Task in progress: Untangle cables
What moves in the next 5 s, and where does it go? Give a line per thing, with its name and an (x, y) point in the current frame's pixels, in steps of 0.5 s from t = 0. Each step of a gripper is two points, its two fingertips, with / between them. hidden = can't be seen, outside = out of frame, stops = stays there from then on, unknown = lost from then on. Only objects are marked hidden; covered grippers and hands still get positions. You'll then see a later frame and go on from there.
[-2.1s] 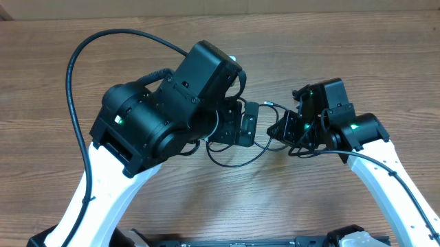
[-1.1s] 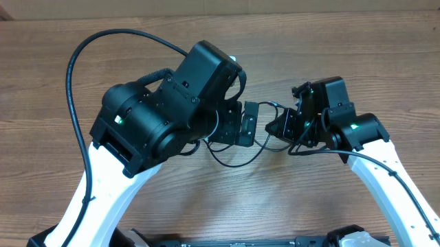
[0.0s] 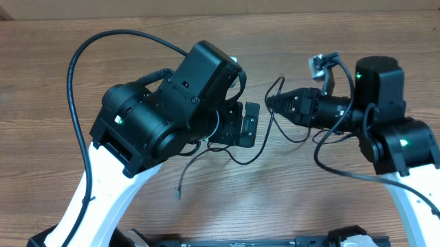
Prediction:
long black cable: (251, 134) (292, 112) (366, 87) (371, 96) (346, 108) (322, 111) (323, 111) (323, 111) (323, 106) (330, 85) (357, 94)
robot's right gripper: (270, 101)/(270, 101) (325, 66)/(325, 66) (416, 43)/(416, 43) (404, 36)/(404, 37) (366, 86)/(385, 109) (360, 90)/(388, 117) (316, 80)/(345, 97) (292, 102)/(316, 111) (303, 109)/(303, 109) (358, 41)/(358, 41) (406, 59)/(406, 59)

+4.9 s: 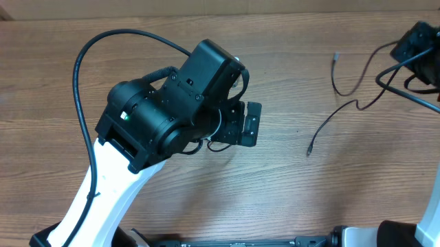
long black cable: (359, 88) (347, 119) (350, 125) (353, 129) (361, 142) (366, 150) stops
robot's right gripper: (411, 50)/(411, 50) (378, 93)/(378, 93) (358, 96)/(379, 111) (360, 99)/(397, 121) (360, 81)/(396, 106) (340, 93)/(371, 114) (338, 115)/(362, 141) (408, 148)/(417, 184) (425, 167)/(428, 202) (420, 182)/(423, 216) (411, 188)/(413, 222)

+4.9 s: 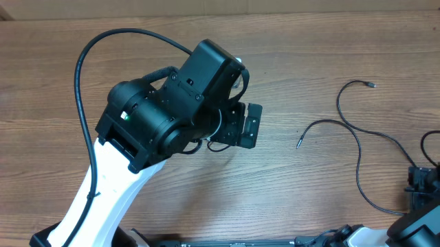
long black cable: (366, 150) (366, 150) (359, 116) (348, 81) (353, 89) (353, 89) (353, 89) (353, 89) (354, 77) (356, 67) (356, 67)
robot's right gripper: (413, 187)/(415, 221) (402, 201)/(403, 218) (400, 160)/(400, 160) (409, 82)/(409, 83) (396, 69)/(417, 98) (355, 100)/(377, 125) (354, 116)/(365, 129) (353, 128)/(353, 128) (363, 97)/(364, 99) (365, 72)/(368, 76) (308, 87)/(328, 98)

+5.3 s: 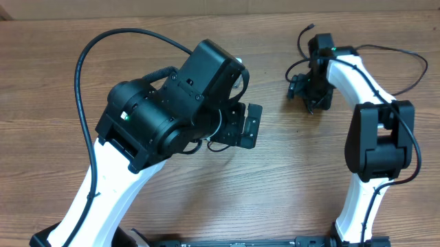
long black cable: (356, 67) (360, 67) (368, 65) (375, 64) (375, 64) (375, 64) (375, 64) (375, 64) stops
robot's right gripper: (292, 99)/(314, 106) (306, 100)/(306, 100) (340, 82)/(340, 82) (339, 46)/(357, 54) (359, 52)/(383, 72) (402, 73)/(421, 96) (405, 85)/(423, 107) (405, 85)/(414, 97) (407, 83)/(409, 87) (383, 73)/(386, 76) (371, 62)/(379, 70)

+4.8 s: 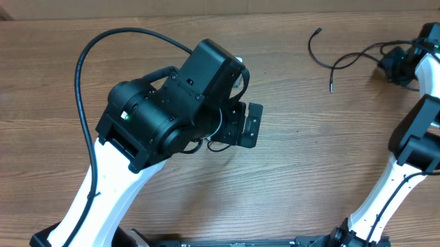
long black cable: (374, 61) (373, 61) (369, 59) (364, 56) (364, 56) (364, 55) (363, 54) (363, 54) (363, 54) (363, 54) (359, 51)
robot's right gripper: (380, 63)/(388, 72) (351, 60)/(359, 66) (340, 52)/(347, 57) (343, 49)/(354, 57) (393, 74)/(406, 89) (396, 74)/(409, 91) (394, 58)/(408, 76) (385, 56)/(404, 76) (410, 65)/(427, 89) (396, 62)/(413, 85) (377, 50)/(396, 70)

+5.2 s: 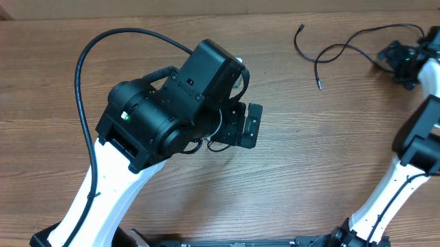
coiled black cable bundle: (215, 126) (215, 126) (215, 126) (215, 126) (215, 126) (215, 126) (215, 126) (215, 126) (214, 123) (208, 114) (201, 106)
robot's left gripper: (210, 116)/(257, 125) (206, 115)/(253, 123) (159, 106)/(208, 105) (135, 109)/(179, 99) (126, 109)/(169, 94) (111, 108)/(154, 92) (118, 125)/(159, 112) (124, 123)/(164, 110) (134, 127)/(173, 114) (141, 128)/(181, 118) (148, 126)/(184, 120)
robot's right gripper: (385, 54)/(404, 75) (437, 17)/outside (332, 61)/(354, 83) (259, 101)/(290, 106) (232, 131)/(262, 133) (224, 139)/(254, 141) (225, 128)/(253, 135) (222, 138)/(243, 146) (230, 138)/(230, 138) (223, 100)/(223, 100) (210, 92)/(210, 92)

